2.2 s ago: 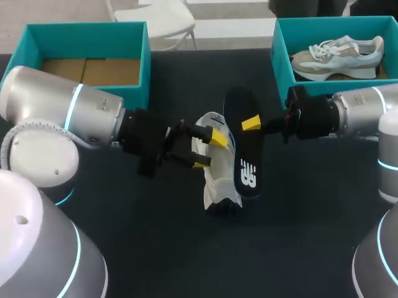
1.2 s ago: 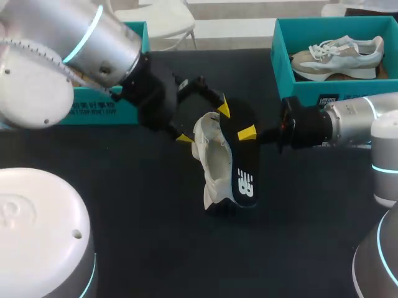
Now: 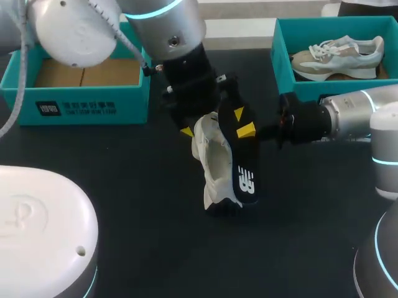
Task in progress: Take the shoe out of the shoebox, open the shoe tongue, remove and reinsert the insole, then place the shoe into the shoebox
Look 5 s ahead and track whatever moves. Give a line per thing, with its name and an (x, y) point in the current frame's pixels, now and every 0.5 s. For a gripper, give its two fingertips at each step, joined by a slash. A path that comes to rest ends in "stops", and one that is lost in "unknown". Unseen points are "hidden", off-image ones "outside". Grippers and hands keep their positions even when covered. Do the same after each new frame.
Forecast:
black insole: (241, 151) (238, 149) (238, 149) (239, 149) (240, 150) (240, 151) (240, 151) (240, 151) (240, 151) (237, 153) (228, 151)
robot's left gripper: (234, 120)/(195, 135) (247, 106)/(207, 118) (251, 110)/(211, 118) (260, 105)/(219, 113) (244, 112)/(204, 121) (222, 119)/(184, 129) (215, 120)/(181, 133) (212, 128)/(183, 141) (204, 125)/(184, 145) (199, 126)/(186, 147) (203, 122)/(199, 146)
robot's right gripper: (237, 138)/(237, 139) (235, 137)/(235, 138) (235, 137)/(235, 138) (235, 137)/(235, 138) (236, 138)/(236, 139) (237, 138)/(237, 139) (238, 137)/(238, 138) (236, 139)/(236, 140) (237, 139)/(237, 140) (235, 141)/(235, 142) (225, 138)/(225, 139)

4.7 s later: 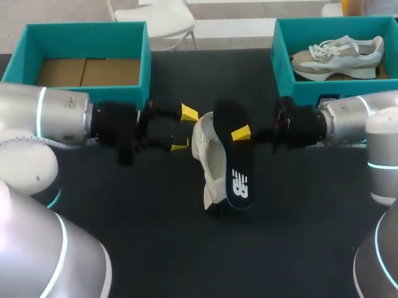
black insole: (236, 153) (223, 150) (219, 152) (218, 153) (216, 155) (210, 159) (202, 159) (194, 151) (192, 147) stops
robot's left gripper: (197, 120)/(188, 144) (208, 120)/(204, 144) (217, 121)/(215, 133) (223, 126)/(222, 132) (224, 130)/(223, 131) (219, 134)/(218, 136) (208, 139)/(208, 142) (204, 137)/(204, 139) stops
robot's right gripper: (232, 141)/(232, 142) (220, 137)/(220, 138) (215, 139)/(215, 140) (214, 141)/(214, 141) (214, 141)/(214, 142) (226, 141)/(226, 155) (236, 135)/(242, 146) (234, 137)/(245, 129) (233, 142)/(244, 125) (251, 150)/(257, 123) (256, 154)/(256, 123)

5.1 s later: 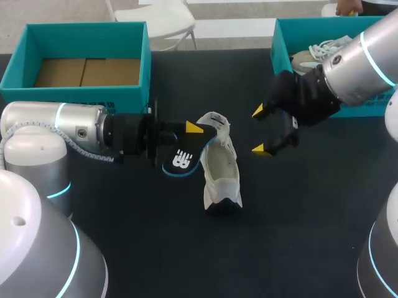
black insole: (192, 147) (192, 148) (192, 148) (192, 148) (199, 159) (208, 172) (212, 174) (214, 176) (216, 175) (218, 173) (219, 171)
robot's left gripper: (203, 135)/(203, 137) (203, 135)/(202, 137) (203, 135)/(202, 137) (202, 135)/(202, 137) (208, 142)/(208, 145) (221, 163)/(221, 166) (225, 165)/(225, 168) (226, 167)/(226, 169) stops
robot's right gripper: (256, 153)/(255, 123) (259, 162)/(257, 131) (252, 175)/(249, 145) (248, 175)/(245, 147) stops

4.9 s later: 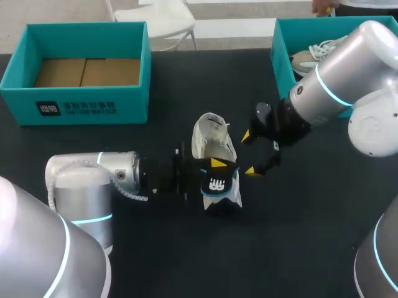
black insole: (219, 172) (220, 169) (221, 165) (221, 163) (221, 161) (221, 160) stops
robot's left gripper: (226, 169)/(226, 171) (226, 165)/(226, 167) (227, 163)/(227, 165) (225, 154)/(226, 164) (223, 155)/(224, 168) (218, 158)/(219, 170) (218, 169)/(218, 171) (216, 169)/(216, 170) (217, 165)/(217, 167) (221, 160)/(221, 171) (220, 172)/(220, 174)

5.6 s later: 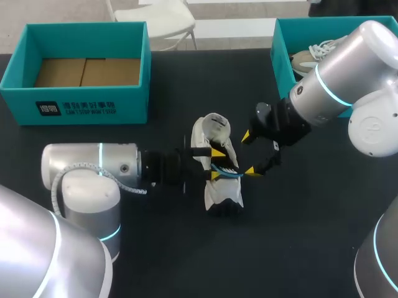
robot's left gripper: (224, 159)/(224, 171) (222, 169)/(221, 173) (220, 166)/(220, 168) (224, 157)/(224, 170) (223, 169)/(223, 171) (223, 162)/(222, 170) (222, 152)/(221, 172) (226, 156)/(224, 173) (222, 147)/(222, 170) (213, 128)/(210, 152) (211, 119)/(196, 146)

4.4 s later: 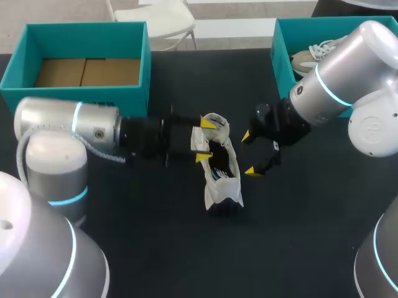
robot's left gripper: (215, 131)/(212, 155) (211, 119)/(197, 145) (215, 120)/(188, 146) (219, 123)/(186, 141) (217, 124)/(184, 141) (216, 123)/(187, 131) (206, 127)/(204, 127) (206, 127)/(205, 127) (203, 134)/(202, 134) (206, 152)/(205, 152) (219, 163)/(218, 163)
robot's right gripper: (248, 175)/(245, 147) (248, 175)/(245, 147) (248, 175)/(245, 147) (267, 164)/(264, 137) (297, 154)/(294, 127) (301, 154)/(297, 126) stops

